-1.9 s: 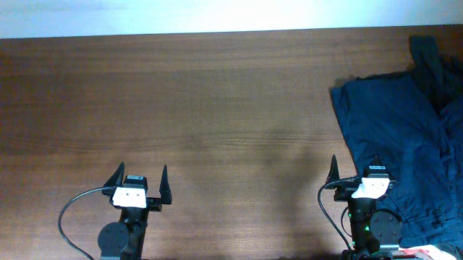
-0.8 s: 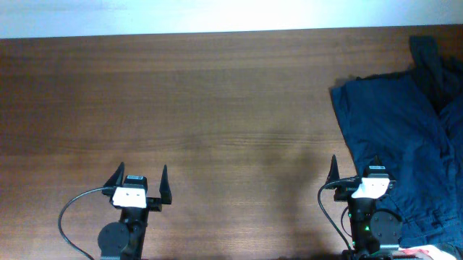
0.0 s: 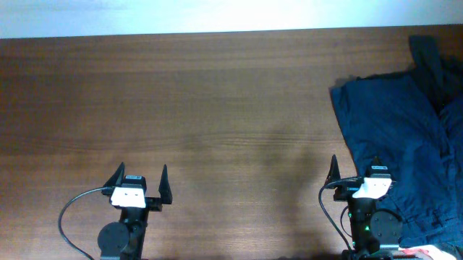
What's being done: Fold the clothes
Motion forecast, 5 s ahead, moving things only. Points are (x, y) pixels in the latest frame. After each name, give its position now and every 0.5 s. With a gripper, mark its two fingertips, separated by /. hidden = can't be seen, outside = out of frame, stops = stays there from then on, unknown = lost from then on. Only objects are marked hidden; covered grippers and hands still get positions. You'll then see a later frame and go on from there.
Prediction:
navy blue shorts: (409, 153) (409, 153) (409, 153) (399, 134) (378, 126) (378, 126) (325, 134) (279, 141) (193, 123) (159, 116) (159, 116)
robot's left gripper: (120, 164)/(161, 165) (125, 136)/(165, 138) (138, 139)/(174, 140) (138, 138)/(174, 140) (137, 135)/(174, 137) (139, 136)/(175, 138) (140, 136)/(175, 138) (157, 155)/(188, 149) (141, 109)/(141, 109) (93, 157)/(126, 138) (78, 199)/(97, 167)
robot's right gripper: (335, 156)/(373, 157) (334, 132)/(372, 134) (332, 122)/(351, 122) (330, 54)/(330, 54) (290, 142)/(322, 134) (309, 174)/(309, 174) (193, 149)/(193, 149) (272, 154)/(304, 158) (304, 162)/(338, 171) (274, 160)/(305, 169) (215, 183)/(239, 202)

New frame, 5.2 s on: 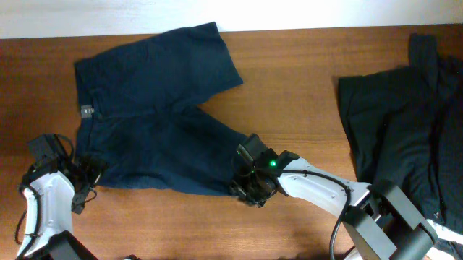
navy blue shorts: (159, 116) (165, 116) (179, 116) (208, 118) (224, 126) (217, 112) (214, 110) (213, 112) (226, 119) (203, 123) (196, 141)
robot's left gripper: (79, 200)/(98, 168) (89, 201)/(103, 174) (99, 197)/(107, 180) (145, 177)/(145, 177) (127, 167)/(127, 167) (123, 98)/(123, 98) (105, 102)/(124, 79) (114, 128)/(140, 110) (150, 119)/(152, 119) (132, 107)/(132, 107) (166, 102)/(166, 102)
robot's right gripper: (231, 193)/(237, 199) (263, 181)/(263, 181) (264, 183)/(264, 183) (315, 175)/(315, 175) (343, 163)/(343, 164) (295, 72)/(295, 72) (272, 82)/(295, 84) (283, 132)/(298, 133) (290, 119)/(310, 119) (227, 143)/(231, 142) (224, 152)/(228, 151)

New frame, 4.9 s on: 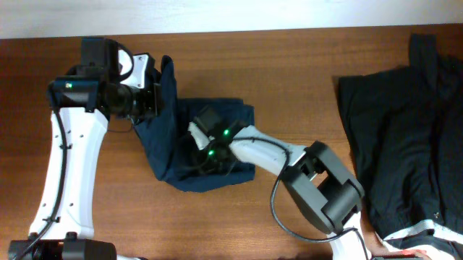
navy blue shorts: (192, 141) (213, 142) (216, 144) (211, 170) (231, 164) (113, 108) (83, 105) (51, 114) (45, 116) stops
robot's left gripper: (159, 101)/(159, 101) (214, 126)/(214, 126) (183, 65)/(208, 67) (154, 148)/(177, 148) (190, 132)/(216, 130) (82, 105)/(83, 105) (77, 59)/(111, 52) (96, 127)/(127, 117) (161, 147)/(193, 148) (134, 156)/(175, 165) (129, 158)/(172, 168)
robot's right gripper: (192, 170)/(197, 168) (268, 163)/(272, 163) (282, 139)/(288, 140) (241, 177)/(249, 176) (271, 123)/(286, 121) (282, 123)/(297, 121) (282, 124)/(298, 123) (283, 126)/(299, 125) (304, 162)/(334, 169) (327, 180)/(364, 180) (335, 168)/(376, 165)

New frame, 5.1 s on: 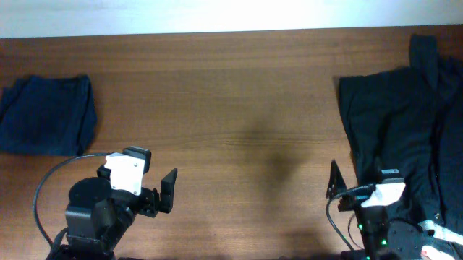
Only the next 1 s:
robot's right gripper: (333, 161)/(374, 158) (325, 159)/(364, 155) (325, 159)/(364, 155)

